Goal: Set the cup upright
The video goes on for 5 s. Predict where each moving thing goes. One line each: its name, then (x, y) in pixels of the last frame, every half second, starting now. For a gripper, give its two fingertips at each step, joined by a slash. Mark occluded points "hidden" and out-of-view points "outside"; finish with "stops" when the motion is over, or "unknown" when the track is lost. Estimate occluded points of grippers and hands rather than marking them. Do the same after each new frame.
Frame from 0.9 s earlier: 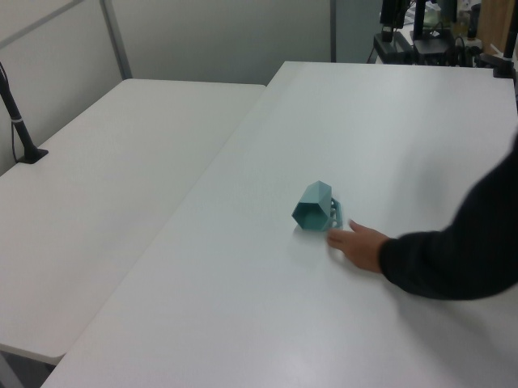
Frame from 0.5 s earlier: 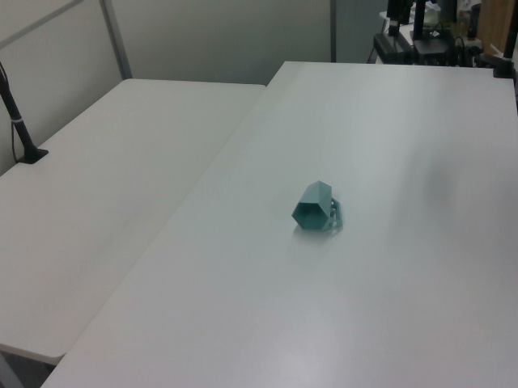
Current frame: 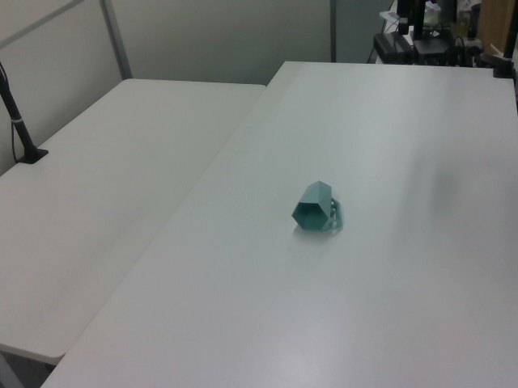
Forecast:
gripper: (410, 24)/(403, 32) (381, 54)/(372, 76) (346, 88)/(332, 119) (329, 127)/(315, 164) (321, 153)/(312, 193) (317, 165)/(309, 206) (314, 178)/(308, 218) (313, 176)/(306, 214) (313, 188)/(310, 204) (316, 187)/(315, 193) (317, 187)/(316, 192)

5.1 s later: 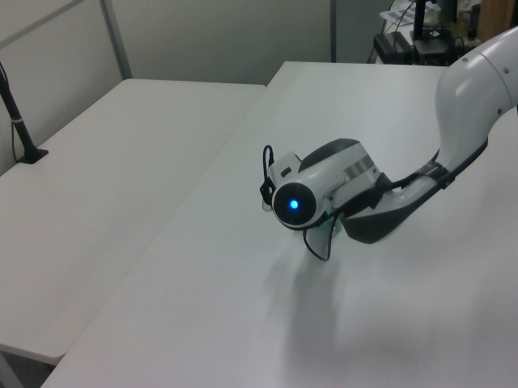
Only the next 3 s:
teal faceted cup: (316, 207) (315, 174) (323, 165) (346, 150) (357, 159) (362, 164) (363, 166)
gripper: (317, 186)/(316, 192) (319, 160)/(319, 161) (329, 151)/(328, 152) (362, 125)/(361, 126) (368, 151)/(368, 152) (373, 146)/(362, 154) (370, 118)/(352, 129)

